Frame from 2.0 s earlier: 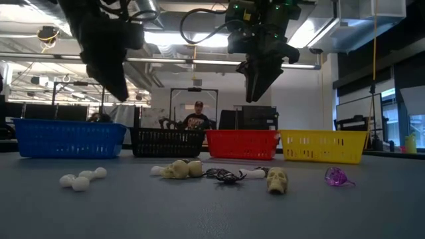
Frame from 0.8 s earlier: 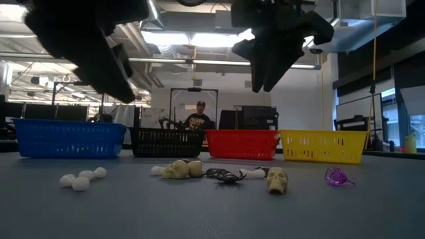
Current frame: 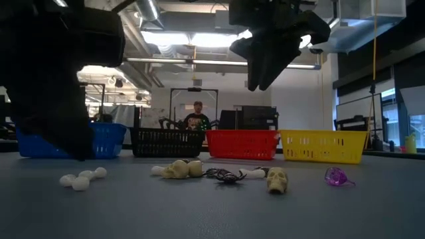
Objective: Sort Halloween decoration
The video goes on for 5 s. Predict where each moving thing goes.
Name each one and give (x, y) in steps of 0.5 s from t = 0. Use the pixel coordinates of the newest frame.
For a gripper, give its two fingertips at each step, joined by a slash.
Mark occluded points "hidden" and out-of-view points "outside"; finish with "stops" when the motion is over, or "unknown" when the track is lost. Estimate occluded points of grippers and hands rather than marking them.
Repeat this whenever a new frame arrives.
robot's left gripper: (90, 156)/(90, 142) (106, 160)/(108, 149) (101, 182)/(101, 177) (102, 180)/(102, 173) (111, 155)/(112, 144) (78, 117)/(84, 84) (107, 91)/(121, 73) (104, 132)/(122, 122) (89, 171)/(107, 166) (87, 185)/(106, 181) (85, 191)/(90, 190)
robot's right gripper: (261, 90)/(251, 91) (261, 90)/(251, 91) (260, 90)/(250, 90) (260, 90)/(250, 90) (260, 90)/(250, 90) (258, 89)/(249, 90) (257, 89)/(247, 89) (256, 89)/(246, 89) stops

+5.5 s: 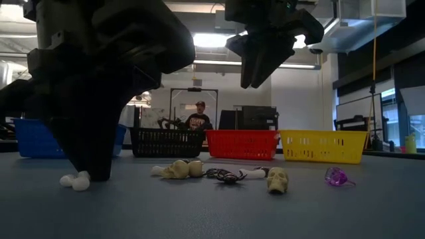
white toy bone: (92, 175) (96, 169) (116, 158) (161, 139) (212, 115) (235, 104) (231, 108) (229, 110) (230, 111) (230, 111) hidden
robot's left gripper: (90, 188)/(91, 188) (93, 180)/(93, 180) (117, 161)/(117, 161) (168, 141)/(168, 141) (221, 116)/(221, 116) (239, 100)/(239, 100) (232, 108)/(232, 108) stops
robot's right gripper: (253, 88)/(244, 88) (260, 88)/(251, 89) (276, 64)/(265, 65) (301, 50)/(289, 53) (336, 65)/(324, 68) (330, 74)/(319, 77) (318, 68)/(309, 71) stops

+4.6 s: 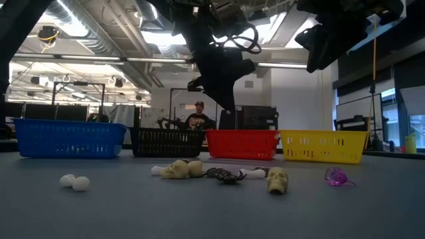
robot's left gripper: (232, 110)/(232, 110) (230, 110)/(235, 109) (228, 67)/(232, 65) (182, 48)/(182, 44) (165, 45)/(163, 39) (171, 36)/(170, 30) stops
robot's right gripper: (318, 68)/(309, 71) (318, 68)/(309, 71) (318, 68)/(309, 71) (298, 39)/(291, 49) (306, 55)/(298, 68) (375, 73)/(349, 86) (384, 125)/(357, 129) (365, 132)/(332, 129) (348, 160)/(317, 152) (358, 167)/(324, 159) (360, 196)/(326, 185)

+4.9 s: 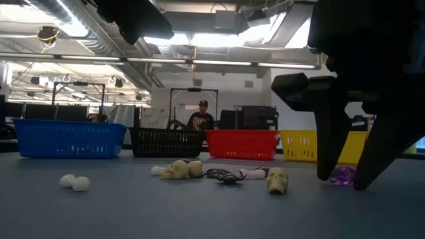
robot's right gripper: (359, 195)/(326, 184) (357, 195)/(333, 188) (350, 193)/(336, 188) (348, 186)/(334, 182) (345, 165)/(332, 162) (345, 159)/(332, 156) (348, 161)/(322, 157) (367, 175)/(320, 167) (370, 195)/(321, 185) (365, 195)/(328, 187) (353, 193)/(335, 189)

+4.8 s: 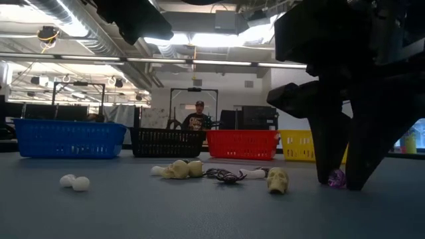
purple plastic ring: (339, 179) (339, 179) (317, 142) (298, 103) (302, 105) (300, 109) hidden hidden hidden hidden hidden
robot's left gripper: (172, 35)/(170, 29) (172, 35)/(170, 29) (172, 35)/(170, 29) (172, 35)/(170, 29) (172, 35)/(170, 29) (172, 35)/(170, 29) (168, 31)/(165, 23) (175, 22)/(166, 3) (138, 107)/(114, 91) (106, 163)/(79, 160) (88, 188)/(59, 190)
robot's right gripper: (356, 193)/(333, 188) (353, 193)/(336, 189) (325, 153)/(310, 151) (296, 97)/(288, 97) (311, 108)/(306, 108) (303, 113)/(299, 113) (303, 113)/(295, 113) stops

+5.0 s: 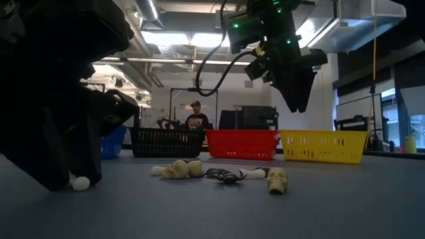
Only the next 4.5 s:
white toy bone: (74, 182) (81, 182) (84, 181) (86, 179) (122, 159) (203, 119) (240, 91) (235, 95) (233, 96) hidden
robot's left gripper: (88, 188)/(59, 190) (85, 194)/(69, 195) (82, 192)/(81, 192) (86, 180)/(86, 180) (109, 156)/(109, 156) (220, 111)/(220, 111) (246, 87)/(246, 87) (238, 93)/(238, 93) (235, 95)/(236, 94) (240, 86)/(244, 81)
robot's right gripper: (303, 113)/(295, 113) (302, 112)/(294, 112) (294, 80)/(289, 81) (300, 53)/(294, 54) (314, 84)/(306, 82) (321, 105)/(311, 101) (309, 101)/(302, 96) (287, 89)/(282, 85) (284, 86)/(278, 83) (284, 86)/(279, 83)

